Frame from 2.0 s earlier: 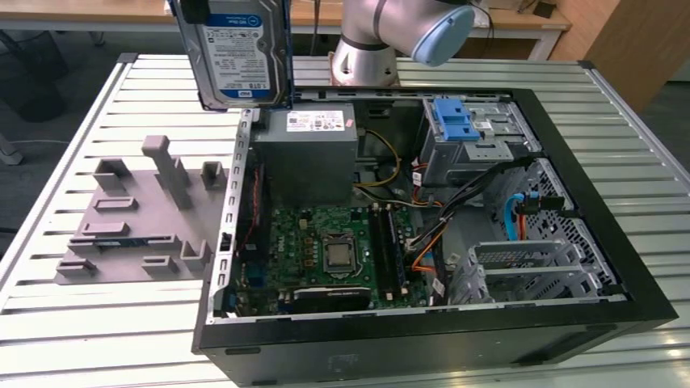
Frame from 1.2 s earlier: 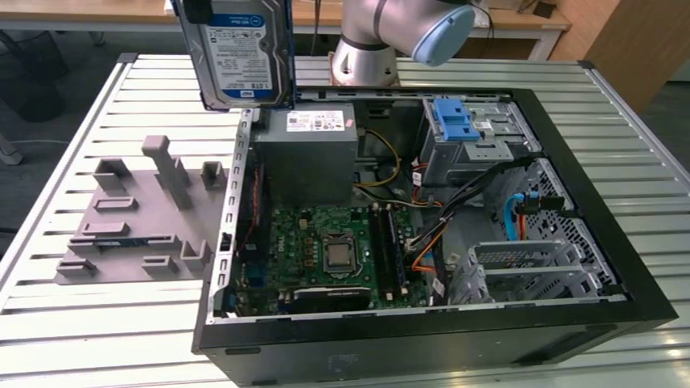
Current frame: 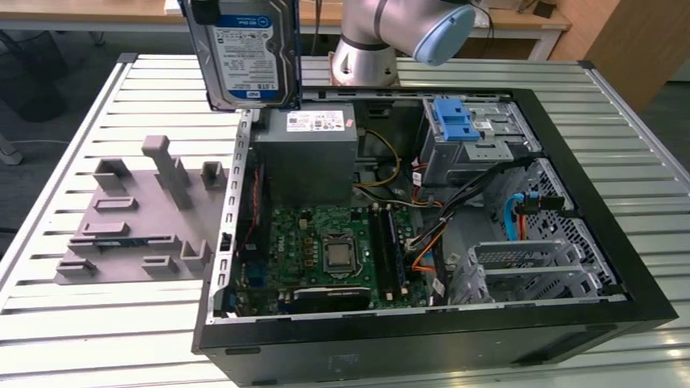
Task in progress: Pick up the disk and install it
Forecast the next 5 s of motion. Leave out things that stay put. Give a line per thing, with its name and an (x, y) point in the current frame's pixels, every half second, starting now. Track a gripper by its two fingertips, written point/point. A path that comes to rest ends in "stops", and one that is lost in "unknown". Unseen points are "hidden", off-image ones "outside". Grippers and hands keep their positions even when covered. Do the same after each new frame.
hard disk in blue caddy: (246, 46) (248, 48) (247, 53) (249, 58) (254, 62) (259, 63) (264, 64) (269, 67) (275, 70) (284, 74) (296, 75)
gripper: (217, 12)/(213, 25) (218, 14)/(214, 27) (217, 18)/(213, 31) (218, 23)/(213, 37) (225, 27)/(220, 41) (229, 28)/(225, 42) (235, 30)/(232, 44) (240, 32)/(237, 46) (245, 36)/(241, 51) (254, 40)/(251, 55) (267, 43)/(265, 57)

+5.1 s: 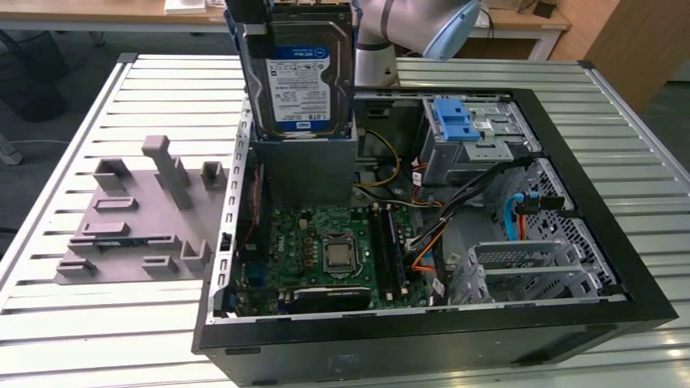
hard disk in blue caddy: (299, 75) (307, 77) (315, 80) (318, 83) (321, 87) (325, 91) (331, 93) (342, 95) (353, 97) (364, 97) (376, 98)
gripper: (269, 43)/(267, 58) (278, 45)/(277, 59) (285, 46)/(283, 61) (287, 50)/(286, 65) (288, 54)/(287, 69) (291, 58)/(290, 75) (301, 61)/(301, 77) (311, 62)/(311, 78) (322, 63)/(323, 80) (332, 65)/(333, 81) (342, 65)/(344, 82)

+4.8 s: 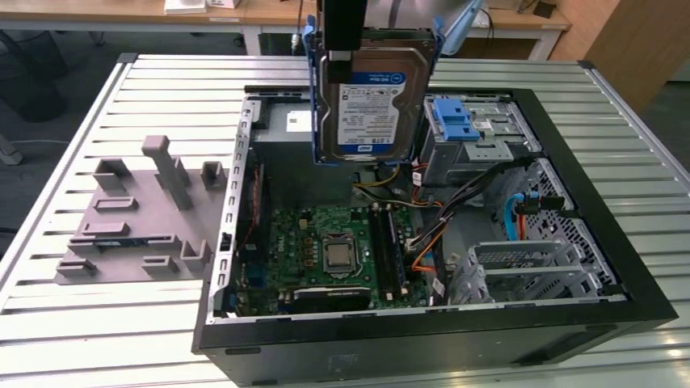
hard disk in blue caddy: (372, 98) (381, 99) (390, 99) (399, 99) (408, 99) (416, 99) (417, 99) (417, 100) (418, 101) (420, 108) (421, 114)
gripper: (338, 65)/(339, 82) (348, 65)/(350, 82) (357, 66)/(359, 82) (366, 66)/(369, 82) (376, 66)/(380, 82) (383, 66)/(387, 82) (383, 66)/(387, 82) (384, 66)/(387, 82) (384, 68)/(388, 84) (386, 74)/(390, 91) (387, 80)/(391, 97)

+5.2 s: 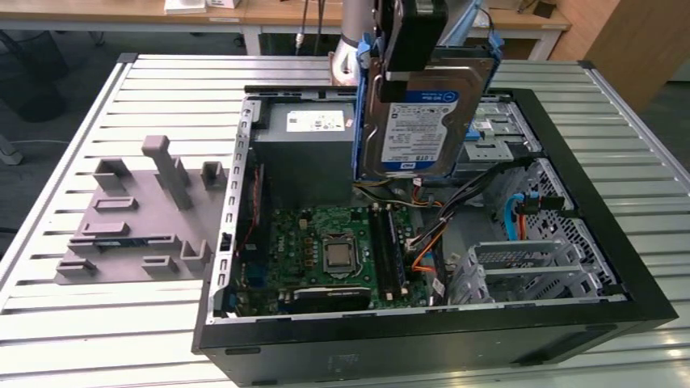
hard disk in blue caddy: (422, 116) (423, 122) (424, 128) (426, 134) (429, 137) (433, 141) (437, 144) (441, 148) (447, 153) (454, 156) (458, 163)
gripper: (388, 82)/(392, 100) (389, 89)/(394, 108) (391, 97)/(396, 116) (391, 97)/(396, 117) (396, 97)/(401, 117) (400, 98)/(406, 117) (402, 104)/(408, 124) (405, 112)/(410, 133) (409, 116)/(415, 138) (419, 118)/(426, 140) (422, 126)/(429, 148)

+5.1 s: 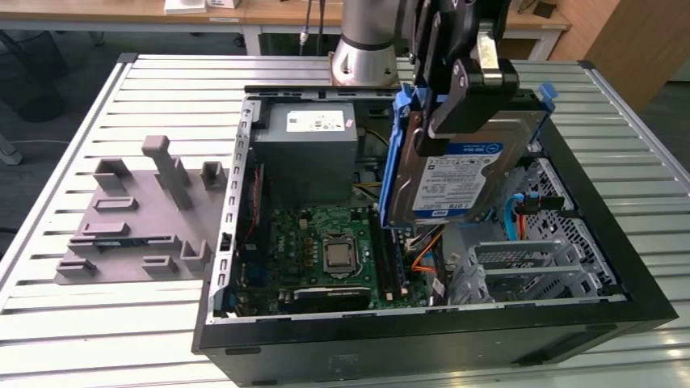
hard disk in blue caddy: (459, 165) (464, 169) (471, 174) (479, 178) (487, 184) (495, 186) (498, 186) (501, 186) (508, 188) (513, 189) (515, 190)
gripper: (423, 128)/(430, 150) (427, 133)/(434, 156) (437, 136)/(445, 159) (442, 143)/(451, 167) (447, 149)/(456, 173) (460, 151)/(469, 175) (462, 152)/(472, 176) (465, 152)/(474, 176) (471, 153)/(481, 177) (478, 155)/(488, 178) (478, 155)/(489, 179)

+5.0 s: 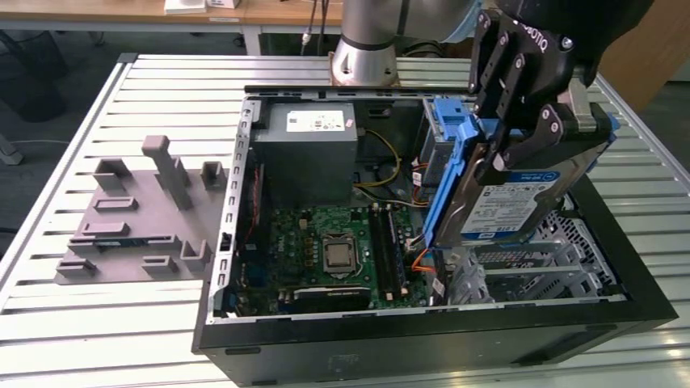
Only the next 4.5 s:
hard disk in blue caddy: (515, 190) (518, 192) (522, 195) (526, 203) (532, 206) (540, 207) (548, 208) (556, 208) (562, 207) (568, 206)
gripper: (478, 155)/(489, 179) (483, 156)/(494, 180) (485, 161)/(495, 185) (487, 168)/(498, 193) (489, 172)/(500, 197) (499, 172)/(511, 197) (511, 172)/(523, 197) (520, 172)/(532, 197) (526, 171)/(540, 196) (531, 170)/(544, 195)

